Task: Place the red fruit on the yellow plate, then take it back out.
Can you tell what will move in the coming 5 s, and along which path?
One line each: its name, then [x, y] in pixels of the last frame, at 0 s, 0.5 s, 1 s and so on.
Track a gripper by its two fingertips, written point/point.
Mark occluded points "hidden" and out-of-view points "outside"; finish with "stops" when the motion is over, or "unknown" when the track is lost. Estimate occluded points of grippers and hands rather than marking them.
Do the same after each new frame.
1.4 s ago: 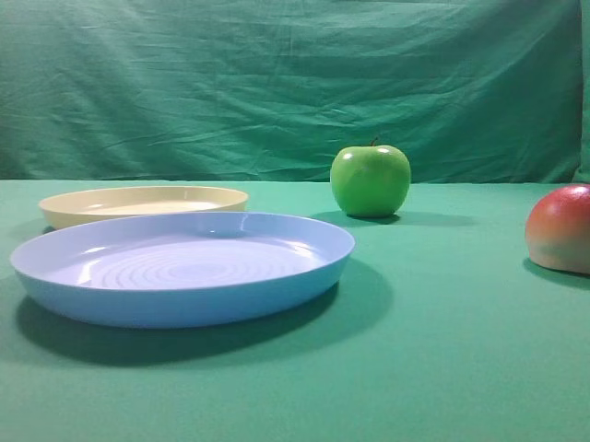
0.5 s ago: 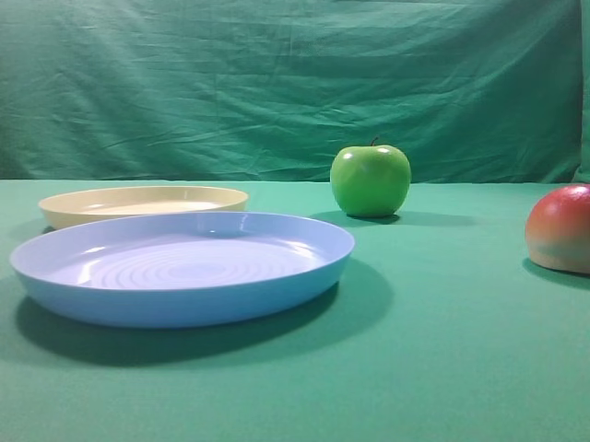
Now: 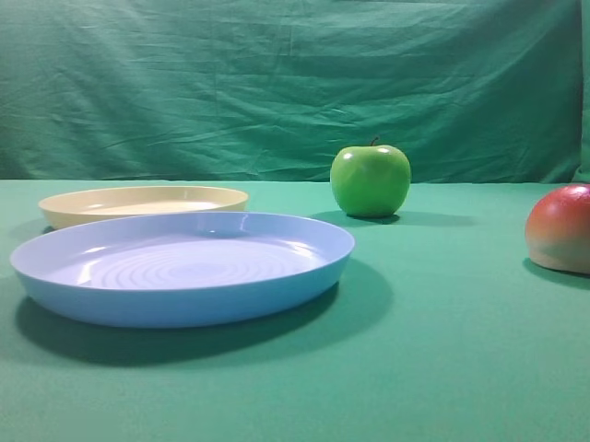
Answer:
red and yellow fruit: [577, 230] [577, 230] [577, 230] [577, 230] [577, 230] [577, 230] [577, 230] [577, 229] [524, 157] [430, 28] [299, 86]
black robot gripper: outside outside outside outside outside outside outside [544, 266]/[588, 253] [493, 190]/[538, 178] [402, 54]/[448, 44] [274, 107]/[318, 98]

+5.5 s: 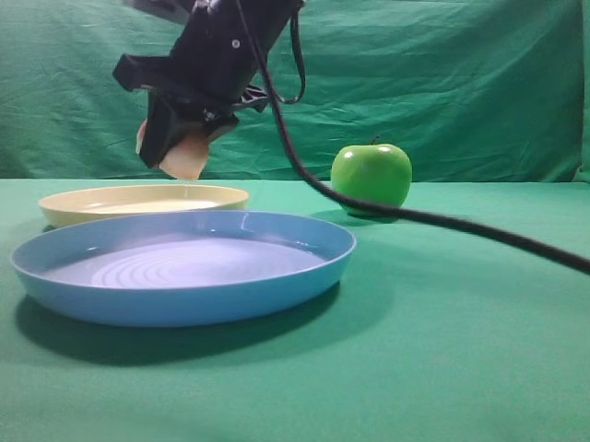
red and yellow fruit: [172, 148] [166, 181] [164, 191] stops
black robot gripper: [149, 166]/[191, 157] [126, 180]/[201, 175] [206, 102]/[243, 106] outside outside outside outside outside outside outside outside

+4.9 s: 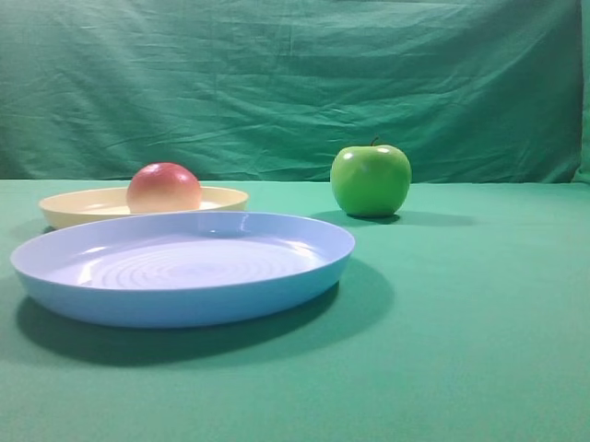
black robot gripper: outside outside outside outside outside outside outside outside [338, 19]/[358, 24] [201, 84]/[266, 91] [145, 155]/[232, 156]

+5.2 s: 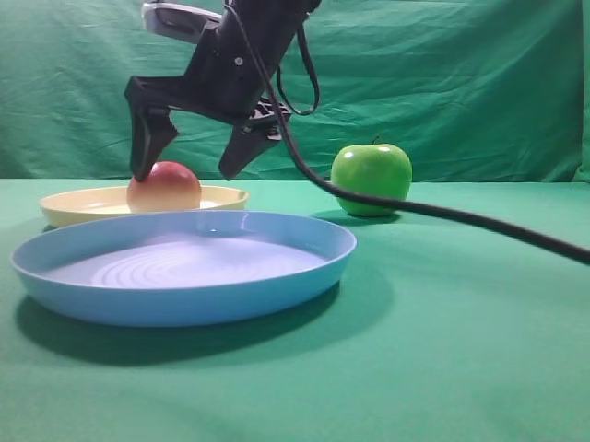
red and yellow fruit: [164, 191] [167, 186] [180, 101] [303, 4] [464, 20] [549, 137] [557, 176] [570, 209] [577, 228] stops
black robot gripper: [139, 180]/[227, 178] [138, 208]/[206, 202] [166, 124]/[210, 115] [295, 11]/[326, 16] outside [541, 170]/[572, 160] [535, 190]/[577, 181] [522, 78]/[575, 84] [513, 11]/[574, 26] outside outside

